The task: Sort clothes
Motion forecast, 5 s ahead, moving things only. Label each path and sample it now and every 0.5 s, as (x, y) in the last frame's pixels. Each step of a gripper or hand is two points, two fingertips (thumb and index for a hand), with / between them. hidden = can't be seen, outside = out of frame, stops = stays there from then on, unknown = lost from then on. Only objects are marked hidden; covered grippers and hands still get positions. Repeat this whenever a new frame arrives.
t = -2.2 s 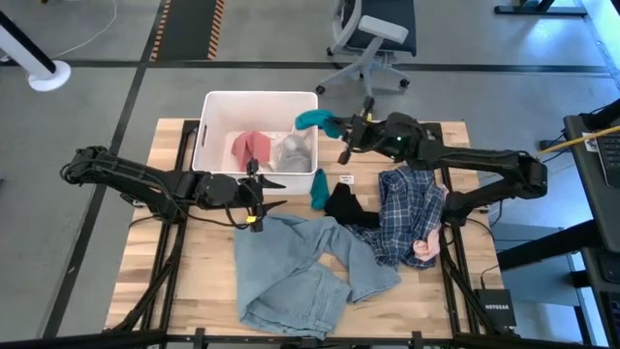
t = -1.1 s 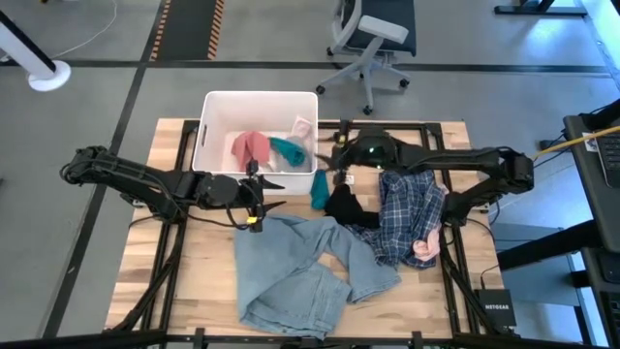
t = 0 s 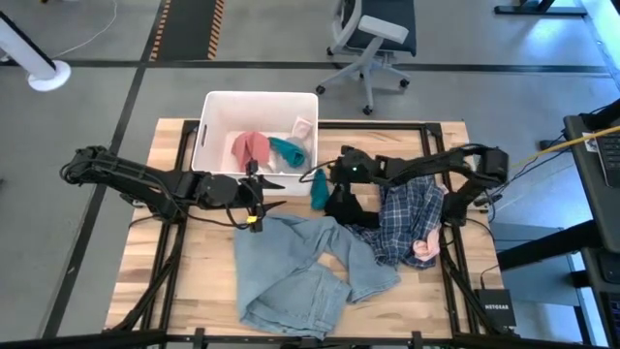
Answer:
teal sock: (320, 189) (322, 183) (325, 177) (326, 166) (317, 142) (299, 137) (293, 143) (298, 152) stops
robot's right gripper: (327, 181)/(328, 169) (320, 182)/(321, 171) (320, 177)/(320, 175) (333, 153)/(333, 152) (328, 123)/(328, 122) (298, 122)/(299, 120) (300, 132)/(302, 120) (322, 161)/(320, 149) (379, 211)/(377, 199) (416, 256)/(415, 244) (431, 261)/(430, 250)

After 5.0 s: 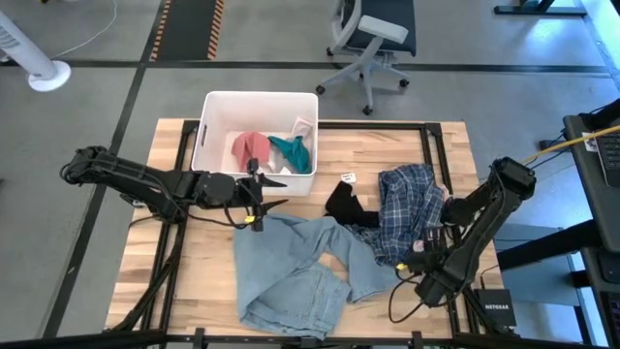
light pink sock: (426, 245) (426, 245) (418, 243) (380, 205) (333, 164) (300, 140) (299, 147) (298, 154) (300, 159) (295, 167) (294, 169)
robot's right gripper: (431, 261)/(430, 250) (431, 250)/(430, 246) (417, 244)/(417, 244) (380, 204)/(381, 203) (345, 151)/(345, 151) (296, 117)/(297, 116) (286, 134)/(287, 127) (299, 139)/(300, 123) (309, 147)/(307, 133) (332, 165)/(328, 152) (380, 227)/(376, 212)

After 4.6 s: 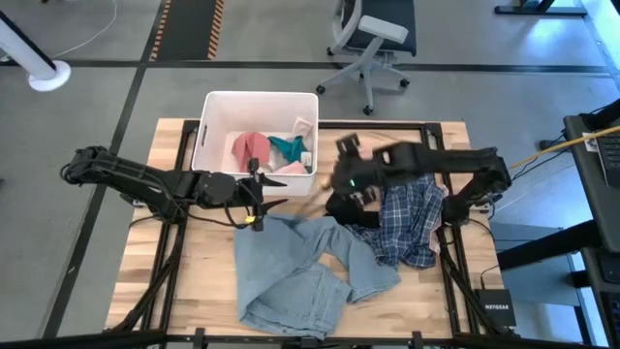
black socks with tag: (349, 206) (349, 206) (349, 206) (329, 197) stops
blue plaid shorts: (404, 216) (404, 216) (404, 216) (388, 210) stops
robot's right gripper: (343, 177)/(338, 163) (389, 234)/(386, 220) (398, 259)/(395, 246) (334, 231)/(332, 219) (379, 246)/(376, 232) (406, 257)/(407, 244) (408, 254)/(408, 242) (408, 251)/(406, 239) (417, 255)/(415, 242) (425, 256)/(423, 243) (431, 251)/(431, 241)

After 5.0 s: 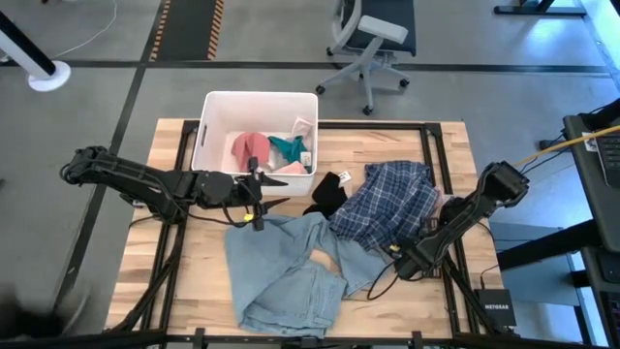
light pink sock: (433, 219) (407, 219) (381, 218) (342, 195) (294, 157) (288, 141) (288, 140) (292, 148) (294, 150) stops
robot's right gripper: (431, 251)/(431, 241) (426, 241)/(426, 240) (382, 225)/(382, 224) (329, 205)/(329, 204) (295, 139)/(295, 137) (284, 119)/(285, 114) (281, 128)/(283, 119) (285, 137)/(286, 115) (318, 165)/(314, 143) (349, 170)/(348, 148) (375, 191)/(378, 170)

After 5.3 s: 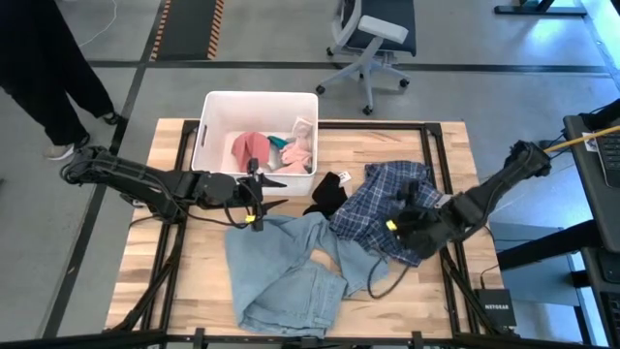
blue plaid shorts: (387, 211) (387, 211) (387, 211) (389, 196) (390, 181) (391, 187) stops
human hand: outside outside outside outside (126, 63)/(117, 70) (122, 32)/(113, 38) (124, 15)/(115, 21) stops
robot's right gripper: (381, 218)/(382, 198) (380, 252)/(378, 232) (382, 250)/(377, 233) (376, 230)/(373, 216) (394, 187)/(394, 185) (411, 167)/(412, 165) (412, 192)/(413, 184) (408, 207)/(409, 191) (360, 192)/(360, 177) (349, 195)/(348, 182) (339, 197)/(339, 185)

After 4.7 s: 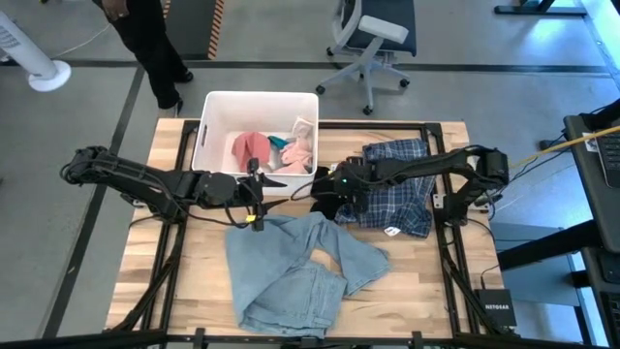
black socks with tag: (330, 192) (330, 193) (332, 185) (333, 171) (318, 151) (292, 125) (293, 154) stops
human hand: (128, 14)/(118, 19) (124, 14)/(115, 20) (124, 14)/(114, 21) (125, 16)/(116, 22) (128, 16)/(118, 22) (131, 16)/(121, 22) (133, 16)/(123, 22) (132, 16)/(122, 22) (129, 19)/(119, 25) (126, 21)/(116, 27) (118, 36)/(109, 42)
robot's right gripper: (346, 195)/(345, 182) (339, 199)/(338, 188) (346, 189)/(345, 186) (344, 166)/(344, 164) (320, 132)/(321, 130) (302, 113)/(303, 111) (304, 129)/(308, 115) (331, 163)/(331, 146) (337, 185)/(337, 170) (340, 203)/(341, 188) (341, 202)/(343, 187)

